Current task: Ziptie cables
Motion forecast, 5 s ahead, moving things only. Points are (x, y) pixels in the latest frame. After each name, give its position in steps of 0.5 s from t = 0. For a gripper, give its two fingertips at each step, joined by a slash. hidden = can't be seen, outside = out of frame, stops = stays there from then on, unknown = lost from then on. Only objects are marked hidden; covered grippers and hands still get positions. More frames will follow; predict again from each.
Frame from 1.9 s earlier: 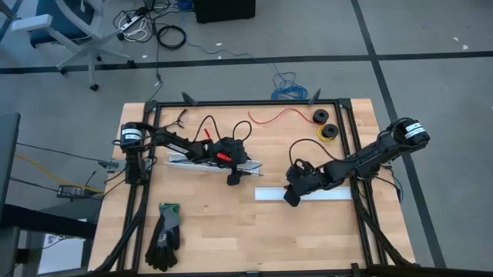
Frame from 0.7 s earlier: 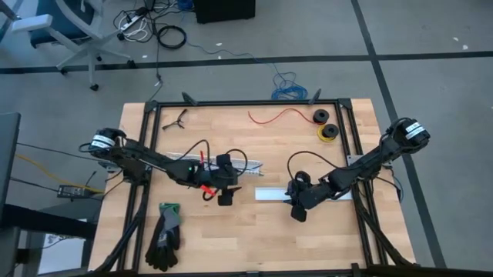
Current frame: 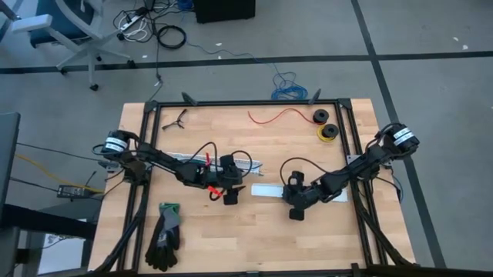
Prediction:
white duct cover: (299, 193) (293, 187) (287, 172) (288, 172) (286, 171) (282, 171) stops
robot's left gripper: (244, 171)/(245, 186) (243, 167)/(245, 182) (229, 158)/(233, 173) (229, 158)/(232, 173) (228, 157)/(231, 172) (227, 157)/(231, 172) (228, 157)/(232, 171) (229, 157)/(233, 171) (231, 156)/(235, 171) stops
robot's right gripper: (284, 197)/(284, 195) (278, 190)/(278, 190) (272, 173)/(272, 173) (274, 175)/(274, 175) (266, 171)/(266, 169) (276, 168)/(277, 163) (317, 170)/(319, 167) (325, 188)/(327, 185) (322, 187)/(323, 184) (326, 188)/(326, 188) (322, 188)/(322, 188)

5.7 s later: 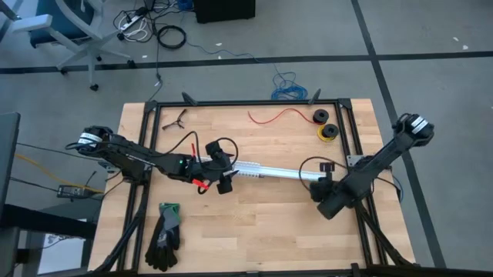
white duct cover: (282, 172) (282, 172) (282, 171) (283, 172) (288, 191) (286, 196) stops
robot's right gripper: (315, 185)/(315, 184) (310, 186)/(310, 180) (300, 180)/(300, 176) (305, 176)/(305, 176) (309, 203)/(309, 203) (305, 207)/(305, 206) (304, 204)/(305, 199) (305, 197)/(307, 192) (313, 169)/(317, 163) (290, 165)/(294, 158) (264, 176)/(268, 168)

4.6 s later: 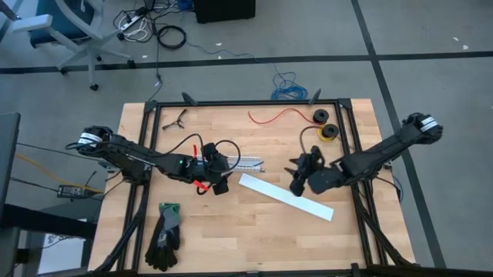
white duct cover: (286, 197) (286, 197) (286, 197) (286, 197) (286, 197) (286, 197) (286, 195) (288, 195) (295, 186) (301, 173) (300, 162)
robot's left gripper: (228, 157)/(232, 172) (228, 157)/(233, 172) (227, 158)/(232, 172) (227, 157)/(232, 172) (227, 157)/(232, 172) (228, 157)/(233, 172) (228, 157)/(233, 172) (228, 157)/(233, 172) (232, 158)/(236, 173) (243, 147)/(245, 161) (253, 148)/(251, 161)
robot's right gripper: (285, 168)/(289, 161) (261, 177)/(265, 169) (259, 179)/(263, 170) (263, 193)/(267, 175) (257, 193)/(262, 177) (255, 193)/(258, 179) (255, 191)/(258, 181) (255, 192)/(257, 181) (263, 187)/(264, 175) (272, 172)/(273, 161) (273, 158)/(274, 148)

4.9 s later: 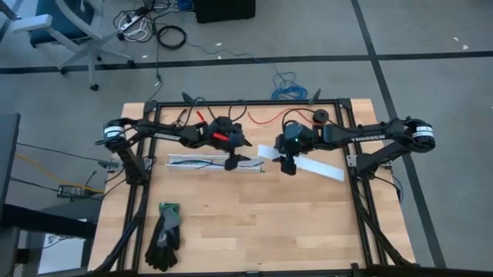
robot's left gripper: (252, 146)/(251, 159) (254, 155)/(252, 167) (256, 156)/(255, 169) (254, 159)/(254, 172) stops
robot's right gripper: (273, 160)/(273, 150) (272, 157)/(273, 147) (272, 157)/(273, 147) (272, 157)/(273, 146) (272, 157)/(273, 146) (273, 157)/(273, 146) (274, 160)/(274, 150) (271, 170)/(271, 160) stops

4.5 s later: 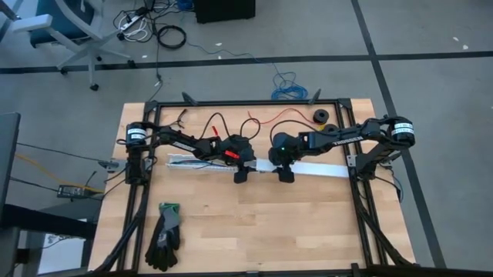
robot's right gripper: (272, 172)/(271, 161) (272, 171)/(270, 159) (271, 172)/(270, 158) (270, 162)/(270, 148) (268, 157)/(268, 149) (268, 157)/(268, 149) (268, 157)/(268, 149) (268, 157)/(269, 150) (269, 158)/(269, 150) (270, 162)/(270, 158) (261, 163)/(261, 163)

